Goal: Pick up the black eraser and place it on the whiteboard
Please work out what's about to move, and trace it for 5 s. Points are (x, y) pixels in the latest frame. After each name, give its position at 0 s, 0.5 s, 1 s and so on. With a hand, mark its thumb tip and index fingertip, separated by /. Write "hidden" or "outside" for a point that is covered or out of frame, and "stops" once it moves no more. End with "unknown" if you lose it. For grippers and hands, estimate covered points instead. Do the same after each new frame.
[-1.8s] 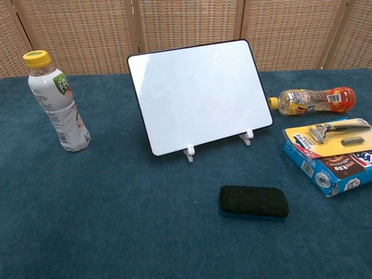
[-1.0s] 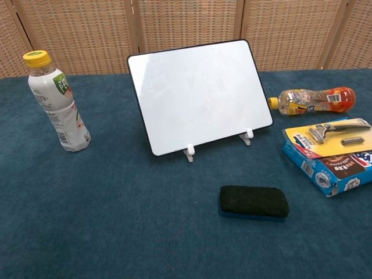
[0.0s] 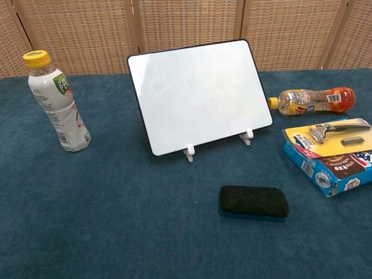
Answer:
silver and black robot hand: outside outside (357, 188)/(330, 130) (332, 195)/(309, 142) (314, 199)/(293, 149) (297, 203)/(280, 155) (291, 209)/(275, 161) (279, 215)/(264, 166) (270, 217)/(256, 170) stops

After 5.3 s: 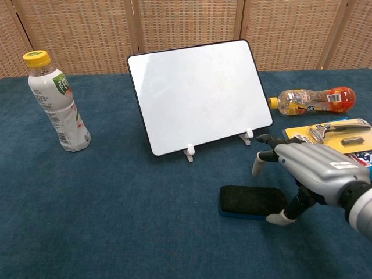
black eraser with blue base: (254, 203) (254, 203) (254, 203) (254, 203) (257, 202) (271, 174) (288, 135) (283, 107) (258, 93) (235, 98) (223, 95)
silver and black robot hand: (267, 219)/(255, 174) (264, 222)/(252, 179) (265, 223)/(253, 180) (264, 221)/(253, 183) (265, 217)/(261, 187) (278, 190)/(276, 161) (294, 150)/(294, 121) (287, 122)/(292, 94) (262, 107)/(267, 82) (238, 111)/(244, 87) (226, 108)/(233, 86)

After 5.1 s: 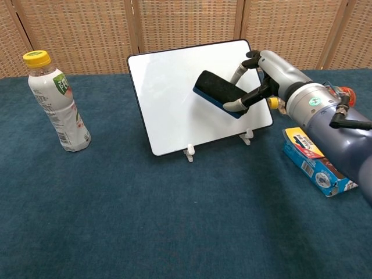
black eraser with blue base: (221, 94) (221, 85) (221, 80) (219, 81) (220, 81) (220, 82) (220, 85) (220, 87) (221, 88) stops
silver and black robot hand: (224, 106)/(231, 85) (223, 97)/(232, 77) (221, 91)/(232, 72) (220, 91)/(230, 74) (220, 91)/(231, 74) (220, 92)/(231, 76) (219, 95)/(230, 79) (219, 96)/(231, 80) (220, 96)/(232, 76) (224, 97)/(239, 68) (239, 97)/(260, 55)

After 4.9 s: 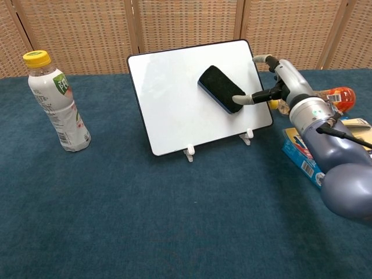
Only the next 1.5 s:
silver and black robot hand: (233, 99)/(253, 59) (263, 88)/(287, 35) outside outside

